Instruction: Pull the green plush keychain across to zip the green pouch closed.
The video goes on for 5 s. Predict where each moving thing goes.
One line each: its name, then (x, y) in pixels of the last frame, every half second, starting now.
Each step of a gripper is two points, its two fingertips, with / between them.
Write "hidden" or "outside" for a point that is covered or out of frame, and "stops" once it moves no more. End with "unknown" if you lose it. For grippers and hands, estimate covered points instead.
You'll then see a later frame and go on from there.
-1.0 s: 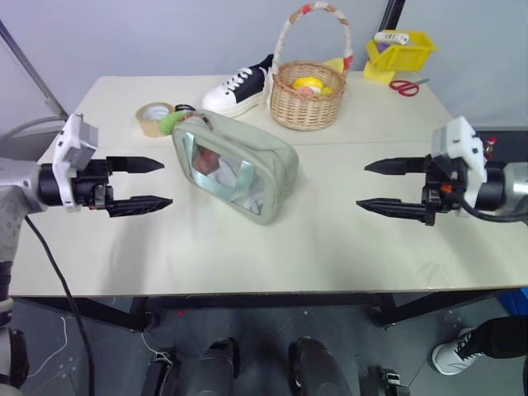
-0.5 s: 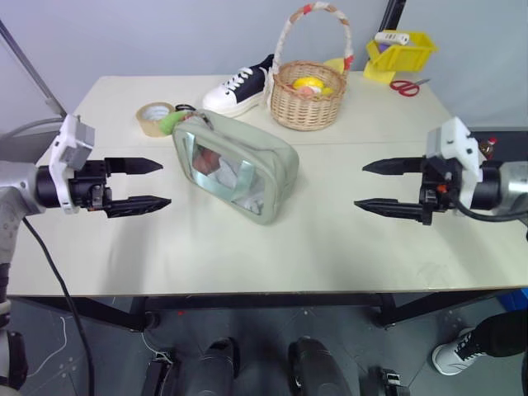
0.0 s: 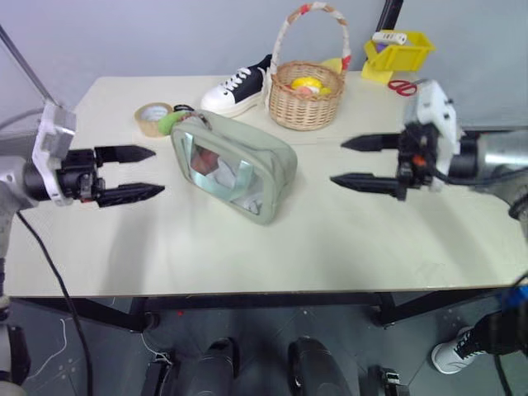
green pouch with clear window: (235, 167) (229, 165) (225, 165) (235, 179) (254, 201) stops
green plush keychain: (172, 122) (163, 121) (156, 122) (158, 149) (171, 189) (172, 193) (172, 198) (173, 199) (176, 196) (182, 181) (213, 166)
left gripper: (156, 153)/(165, 187) (146, 125)/(153, 159) (137, 133)/(147, 166) (138, 132)/(147, 165) (143, 132)/(152, 165) (148, 141)/(156, 174) (154, 151)/(159, 184) (160, 164)/(164, 191) (165, 185)/(170, 198) (175, 180)/(180, 186) (214, 172)/(219, 178)
right gripper: (340, 145)/(329, 178) (217, 104)/(205, 132) (212, 128)/(200, 147) (228, 151)/(224, 160) (257, 177)/(256, 191) (275, 181)/(275, 202) (293, 186)/(294, 213) (303, 189)/(302, 204) (306, 189)/(301, 201) stops

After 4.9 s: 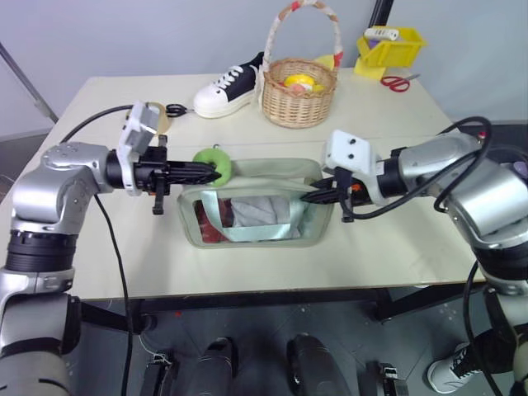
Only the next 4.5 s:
green plush keychain: (212, 167) (217, 165) (221, 164) (222, 166) (224, 160) (271, 153) (353, 164) (389, 213) (352, 224) (353, 203)
left gripper: (216, 169)/(222, 176) (203, 182)/(209, 189) (191, 194)/(196, 202) (193, 193)/(199, 198) stops
right gripper: (306, 187)/(299, 198) (307, 187)/(299, 198) (307, 187)/(299, 198) (291, 158)/(286, 197) (239, 154)/(233, 177) (273, 151)/(268, 160) (355, 159)/(352, 164) (395, 207)/(392, 212) (355, 218)/(349, 226) (361, 189)/(344, 208)

